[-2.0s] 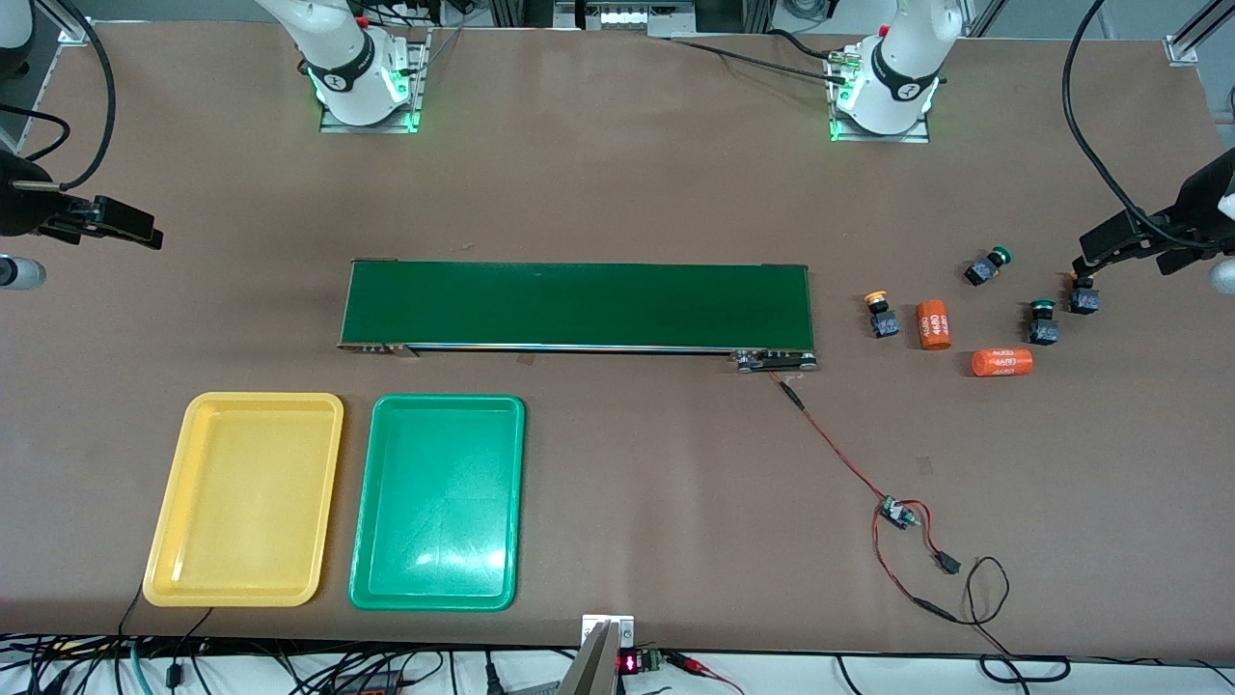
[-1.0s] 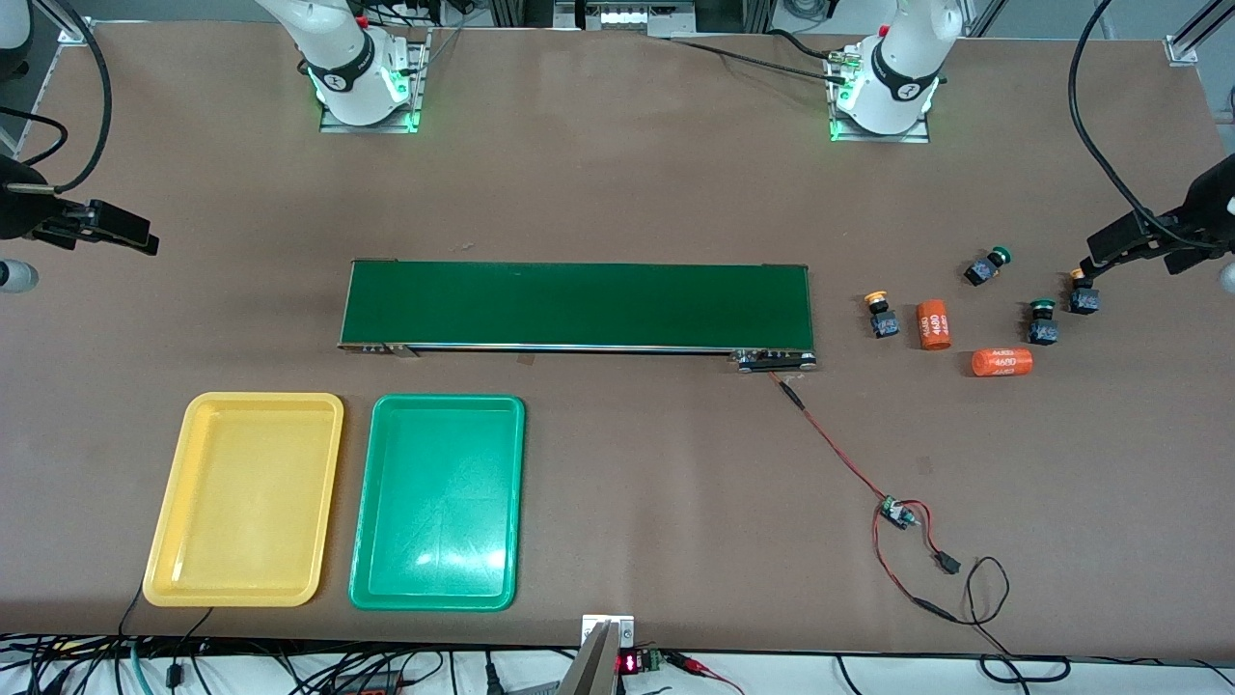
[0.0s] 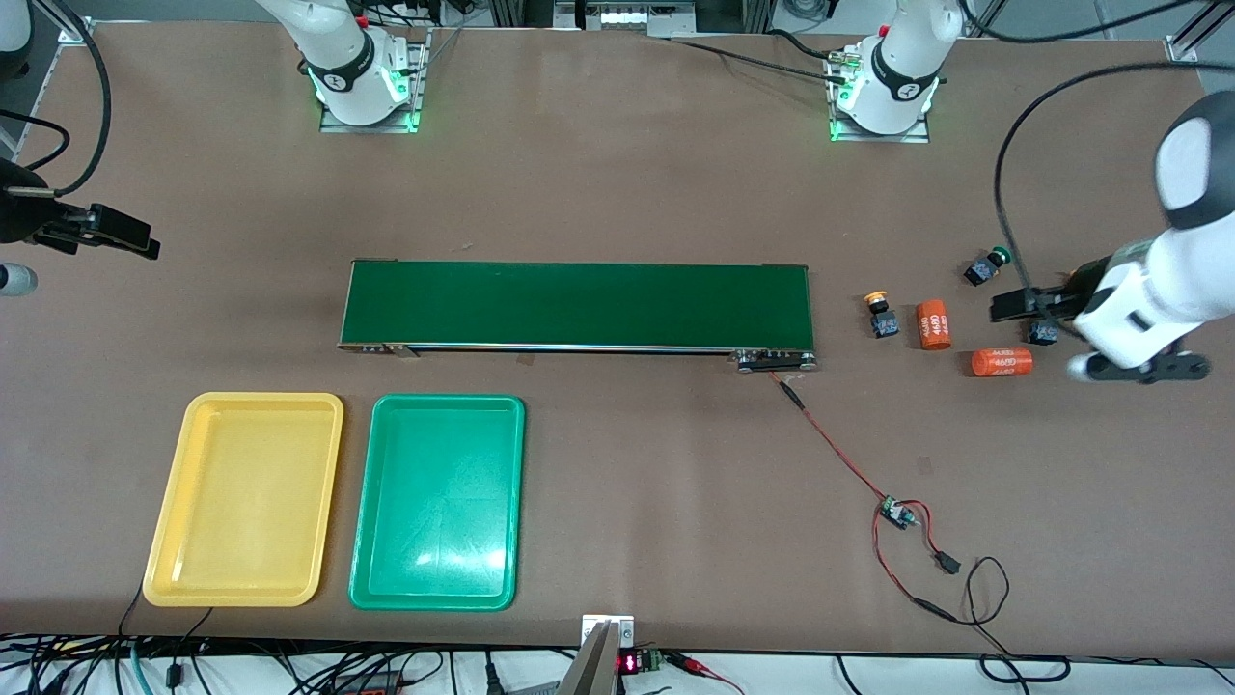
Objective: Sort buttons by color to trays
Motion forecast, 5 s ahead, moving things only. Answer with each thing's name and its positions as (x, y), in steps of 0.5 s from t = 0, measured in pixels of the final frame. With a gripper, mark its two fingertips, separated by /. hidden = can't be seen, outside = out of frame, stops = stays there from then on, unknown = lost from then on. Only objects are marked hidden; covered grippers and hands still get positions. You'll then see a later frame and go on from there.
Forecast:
robot's left gripper: (991, 315)/(1058, 314) (951, 331)/(1012, 332) (926, 337)/(981, 337) (893, 311)/(943, 308) (863, 292)/(912, 290) (854, 291)/(901, 288) (852, 305)/(898, 301) (857, 320)/(903, 315) (863, 320)/(901, 316) (871, 316)/(891, 314) (862, 316)/(885, 317)

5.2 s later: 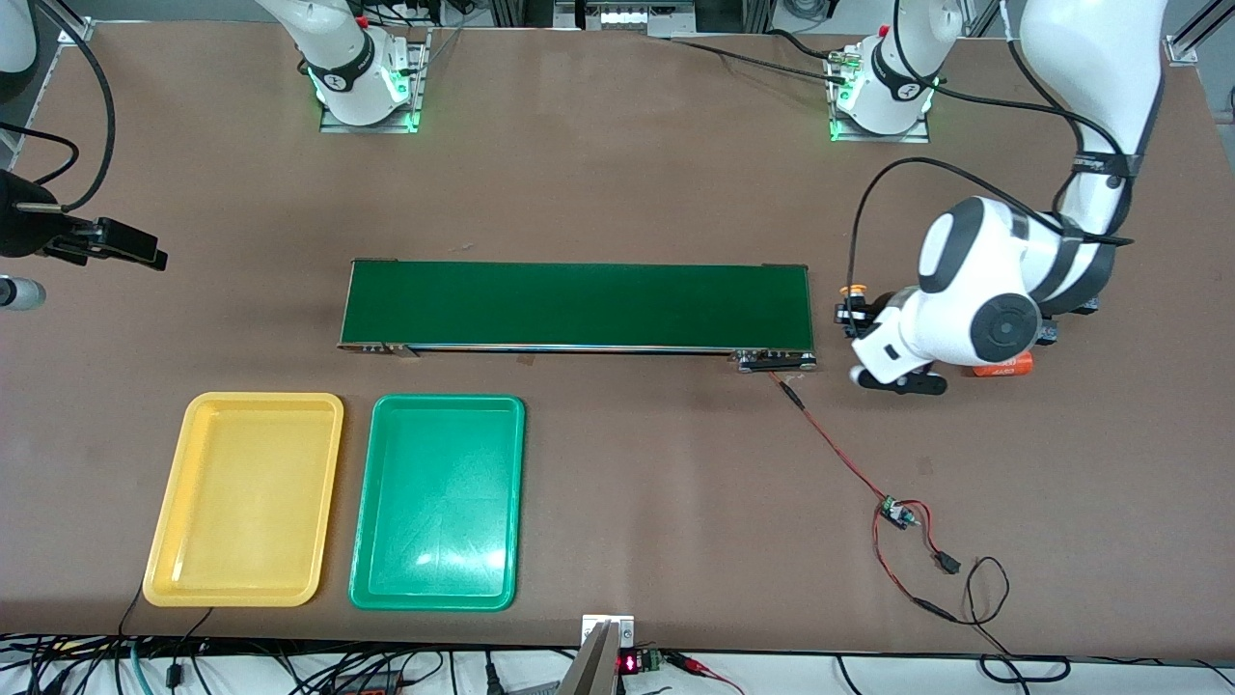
yellow-capped push button: (855, 309) (827, 308) (798, 307) (775, 307) (767, 309) (761, 309) (752, 309) (741, 309) (730, 309) (719, 309) (707, 308)
robot's left gripper: (844, 315)/(867, 317) (806, 305)/(829, 310) (784, 305)/(806, 311) (766, 314)/(788, 321) (760, 311)/(781, 317) (771, 314)/(819, 327) (924, 318)/(976, 321) (955, 293)/(1004, 297) (981, 270)/(1024, 282) (972, 254)/(1010, 274) (982, 248)/(1014, 274)
robot's right gripper: (89, 258)/(161, 263) (89, 259)/(161, 264) (89, 260)/(161, 265) (89, 261)/(161, 266) (89, 261)/(161, 266) (94, 263)/(163, 268) (91, 263)/(160, 268) (90, 266)/(159, 272) (96, 274)/(166, 280) (115, 279)/(187, 282) (140, 283)/(212, 282)

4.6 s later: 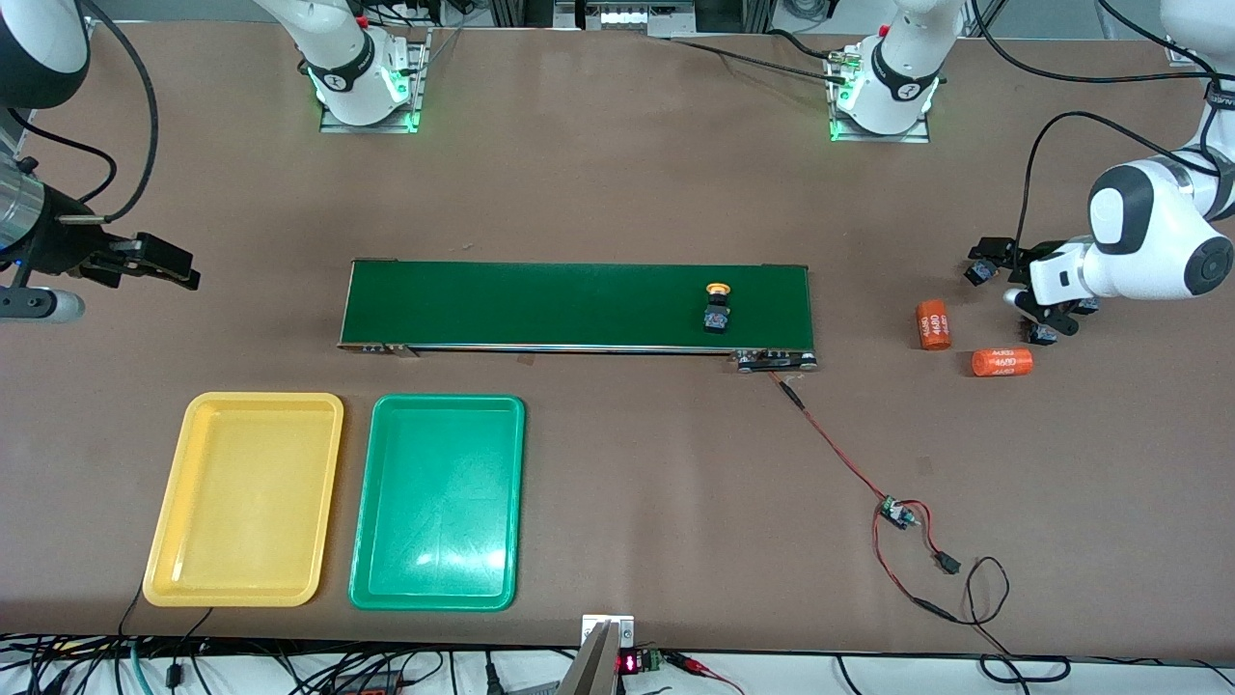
yellow-capped push button: (716, 309) (705, 307) (694, 307) (683, 307) (671, 307) (661, 307) (652, 307) (642, 307) (631, 307) (619, 307) (607, 307)
green-capped push button: (988, 265) (988, 265) (988, 265) (988, 265) (985, 261) (997, 264) (989, 281) (928, 277) (860, 290) (803, 302) (763, 310)
robot's left gripper: (973, 254)/(1010, 276) (981, 244)/(1011, 272) (975, 246)/(1003, 278) (967, 243)/(995, 276) (972, 254)/(991, 277) (985, 260)/(1000, 277) (985, 278)/(1004, 296) (914, 281)/(937, 296) (843, 291)/(866, 303) (789, 312)/(812, 319) (760, 314)/(782, 319)
robot's right gripper: (121, 281)/(193, 283) (140, 283)/(213, 283) (138, 285)/(211, 284) (141, 282)/(214, 281) (139, 281)/(212, 271) (164, 277)/(234, 276) (225, 264)/(287, 261) (294, 237)/(357, 243) (351, 229)/(414, 234) (405, 247)/(465, 252) (433, 267)/(491, 270)

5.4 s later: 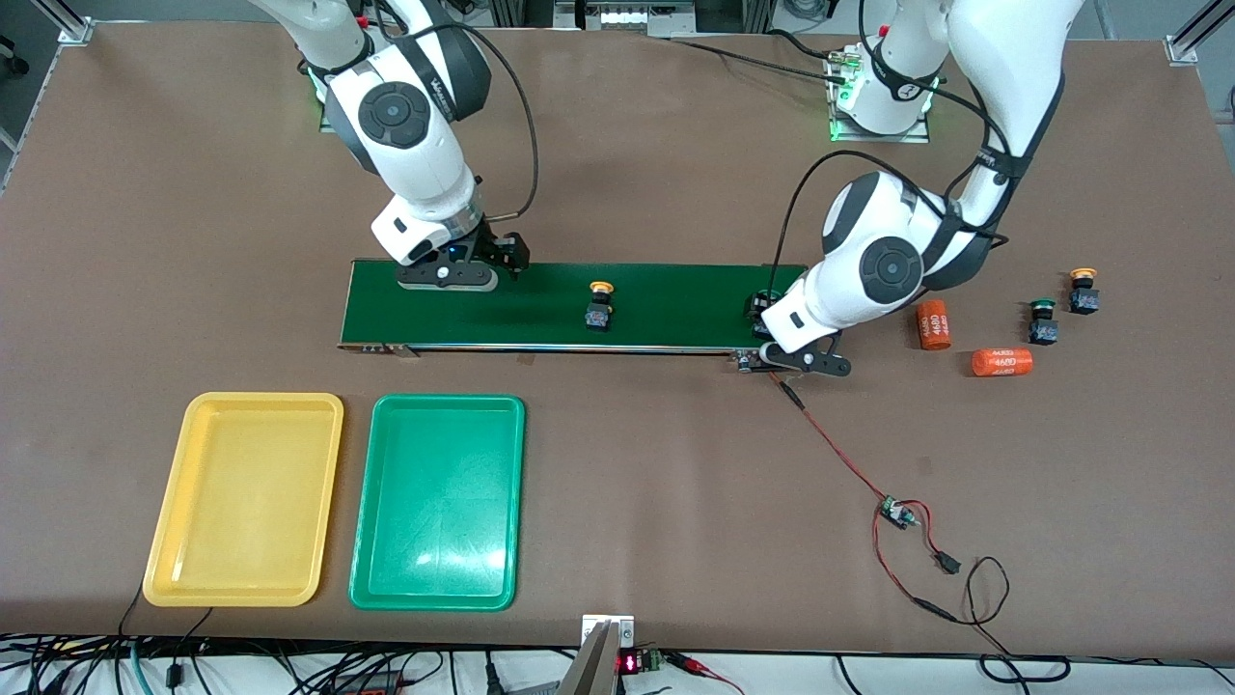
yellow-capped push button: (598, 307) (586, 307) (574, 307) (562, 306) (549, 305) (541, 305) (525, 306) (434, 319) (279, 318) (190, 343) (192, 381)
green-capped push button: (760, 313) (753, 315) (742, 315) (730, 315) (717, 315) (707, 314) (696, 313) (683, 313) (670, 313) (659, 313) (647, 313)
orange cylinder: (934, 324) (934, 324) (934, 324) (934, 324) (934, 325) (936, 328) (933, 332) (877, 330) (834, 319) (783, 306) (768, 304)
robot's left gripper: (754, 318)/(793, 327) (870, 340)/(923, 342) (899, 330)/(949, 328) (914, 320)/(963, 323) (923, 322)/(969, 325) (920, 320)/(956, 323) (922, 324)/(947, 328) (869, 310)/(891, 328) (840, 302)/(850, 328) (793, 293)/(796, 320) (787, 292)/(786, 318)
robot's right gripper: (455, 274)/(512, 276) (485, 283)/(540, 286) (502, 292)/(555, 294) (508, 301)/(561, 304) (510, 306)/(562, 308) (514, 315)/(561, 317) (519, 325)/(542, 326) (426, 345)/(451, 344) (269, 342)/(298, 337) (184, 359)/(213, 354) (158, 421)/(185, 417)

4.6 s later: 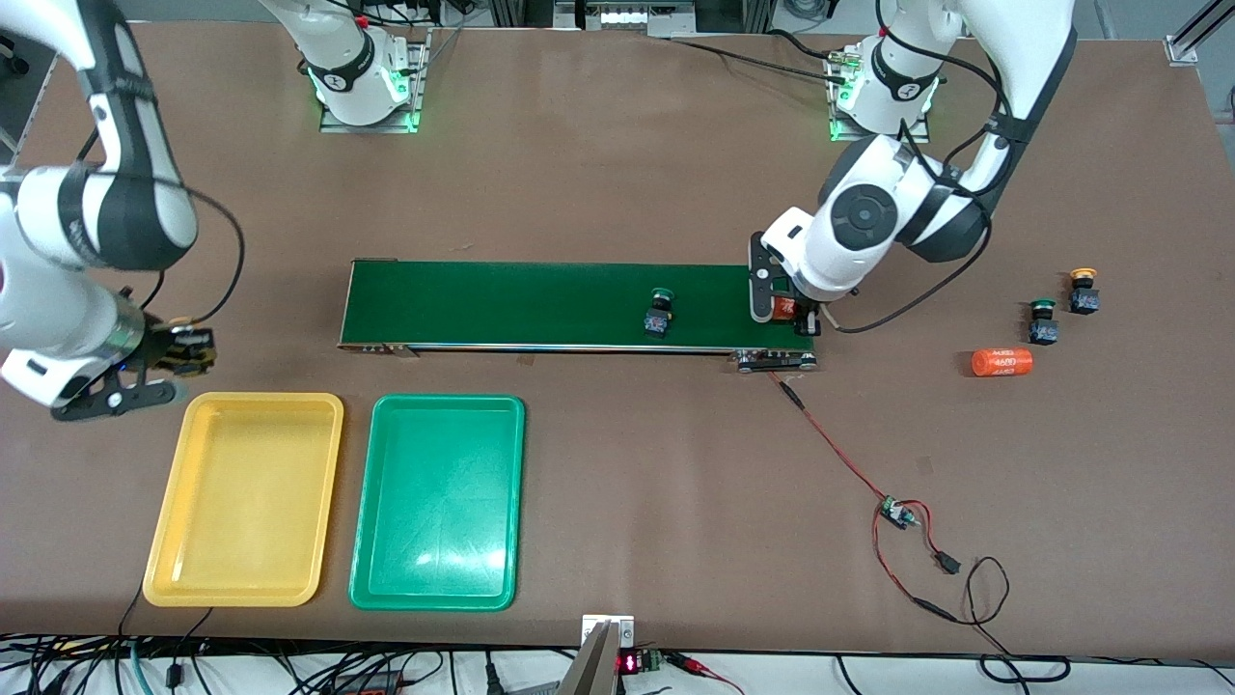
yellow-capped push button: (181, 346) (193, 385) (204, 425) (212, 448) stops
green-capped push button: (658, 313) (646, 313) (634, 313) (622, 313) (609, 313) (596, 312) (584, 311) (571, 311) (558, 311) (545, 311) (533, 311)
orange cylinder: (778, 305) (767, 304) (757, 302) (747, 301) (739, 301) (730, 301) (717, 299) (704, 299) (691, 299) (677, 299) (664, 299)
orange cylinder: (1001, 361) (1001, 361) (1001, 361) (1001, 361) (1001, 361) (1001, 361) (1001, 361) (998, 362) (988, 365) (904, 342) (843, 321)
robot's left gripper: (793, 294)/(795, 321) (785, 291)/(784, 317) (775, 288)/(774, 314) (775, 284)/(774, 333) (920, 326)/(933, 379) (968, 327)/(983, 377) (1006, 336)/(1012, 385) (1004, 343)/(1007, 388) (995, 356)/(993, 382) (917, 338)/(910, 365) (842, 309)/(831, 335)
robot's right gripper: (179, 365)/(207, 360) (159, 425)/(186, 421) (189, 457)/(214, 454) (200, 463)/(229, 460) (204, 455)/(249, 451) (206, 422)/(255, 423) (221, 389)/(274, 393) (255, 341)/(313, 344) (253, 301)/(313, 304) (284, 285)/(342, 291) (349, 279)/(406, 287)

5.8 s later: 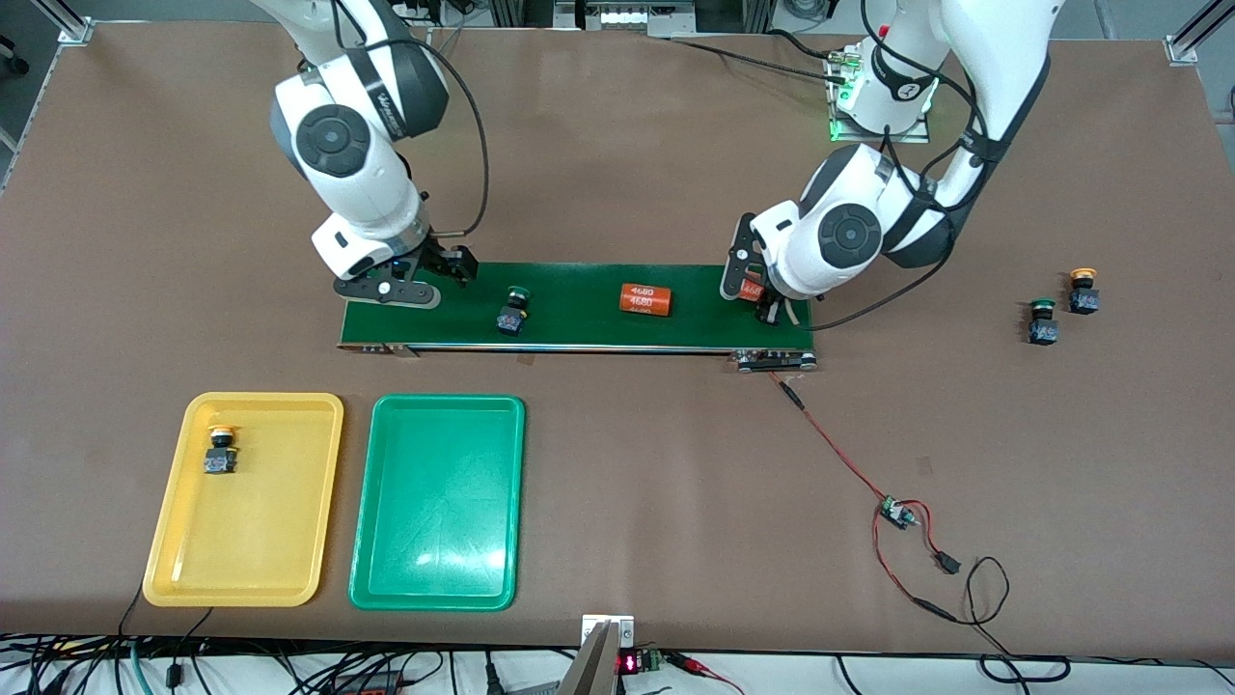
green-capped push button: (513, 311) (501, 311) (488, 310) (476, 310) (464, 312) (453, 314) (444, 315) (439, 312) (424, 310) (414, 307) (409, 305)
orange cylinder: (645, 299) (632, 299) (620, 299) (609, 299) (597, 298) (586, 298) (572, 297) (562, 297) (550, 297) (538, 297) (531, 297)
orange cylinder: (754, 290) (750, 296) (736, 305) (723, 309) (712, 305) (701, 302) (690, 299) (677, 299) (666, 299) (653, 299) (646, 299)
robot's left gripper: (766, 278)/(760, 304) (765, 280)/(758, 315) (915, 318)/(919, 371) (981, 317)/(996, 367) (1014, 308)/(1049, 347) (1017, 318)/(1063, 331) (1029, 310)/(1074, 319) (1022, 309)/(1066, 318) (1026, 315)/(1053, 321) (1031, 308)/(1049, 314) (1007, 291)/(1027, 296)
robot's right gripper: (401, 276)/(458, 283) (424, 292)/(479, 299) (433, 297)/(486, 304) (433, 310)/(486, 316) (427, 325)/(474, 330) (426, 334)/(462, 339) (426, 338)/(455, 341) (422, 334)/(451, 337) (384, 335)/(424, 336) (384, 322)/(423, 324) (368, 311)/(402, 312)

